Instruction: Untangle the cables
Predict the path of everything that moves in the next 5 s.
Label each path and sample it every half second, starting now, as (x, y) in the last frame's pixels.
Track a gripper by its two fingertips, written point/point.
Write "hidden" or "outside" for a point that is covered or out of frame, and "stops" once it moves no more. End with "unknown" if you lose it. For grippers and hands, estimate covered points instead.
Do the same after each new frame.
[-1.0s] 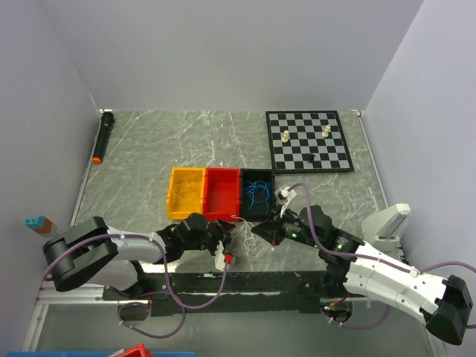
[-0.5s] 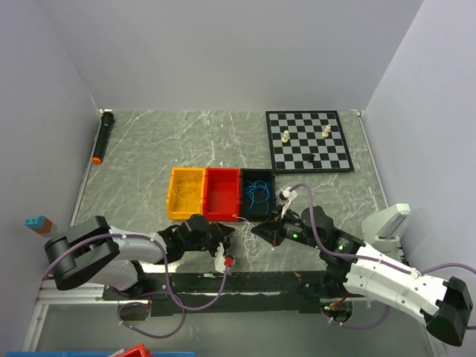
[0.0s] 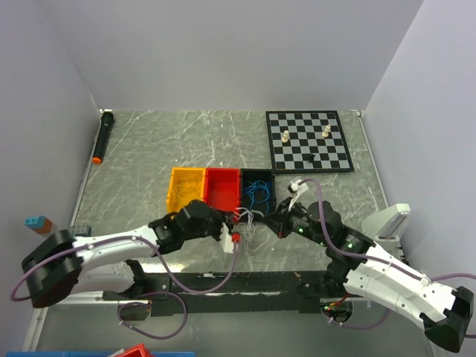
white cable: (248, 221) (261, 215) (273, 210) (283, 205) (265, 200) (243, 202) (238, 188) (233, 179) (229, 178) (227, 174) (225, 172)
robot's left gripper: (233, 214)/(233, 214) (206, 214)/(206, 214) (189, 233)/(189, 233) (176, 248)/(176, 248) (193, 229)/(193, 229) (214, 193)/(214, 193) (213, 178)/(213, 178) (206, 169)/(206, 169) (200, 164)/(200, 164) (199, 164)/(199, 164) (196, 158)/(196, 158)
robot's right gripper: (261, 218)/(261, 218) (319, 179)/(319, 179) (352, 168)/(352, 168) (372, 138)/(372, 138) (352, 118)/(352, 118) (300, 108)/(300, 108) (256, 112)/(256, 112) (232, 113)/(232, 113) (225, 115)/(225, 115) (226, 134)/(226, 134) (212, 122)/(212, 122)

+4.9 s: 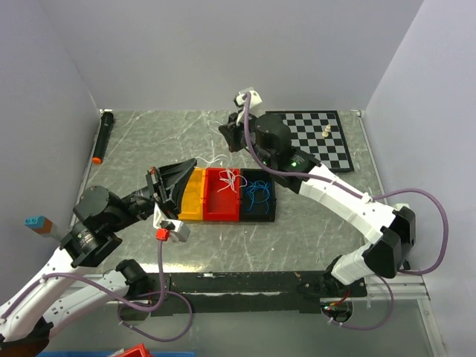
white cable: (226, 173) (223, 172) (221, 171) (221, 174) (223, 179) (219, 185) (218, 187) (222, 190) (226, 194) stops
robot's left gripper: (197, 161)/(197, 161) (192, 157)/(192, 157) (191, 156)/(191, 156) (192, 158)/(192, 158) (192, 158)/(192, 158) (193, 159)/(193, 159) (193, 161)/(193, 161) (196, 171)/(196, 171) (212, 175)/(212, 175) (209, 177)/(210, 177) (222, 161)/(231, 181)
robot's right gripper: (220, 128)/(220, 128) (207, 116)/(207, 116) (217, 144)/(217, 144) (233, 139)/(233, 139) (230, 148)/(230, 148) (220, 169)/(220, 169) (219, 177)/(219, 177) (216, 173)/(231, 168) (253, 154)/(271, 152) (270, 160)/(289, 160) (272, 163)/(293, 164)

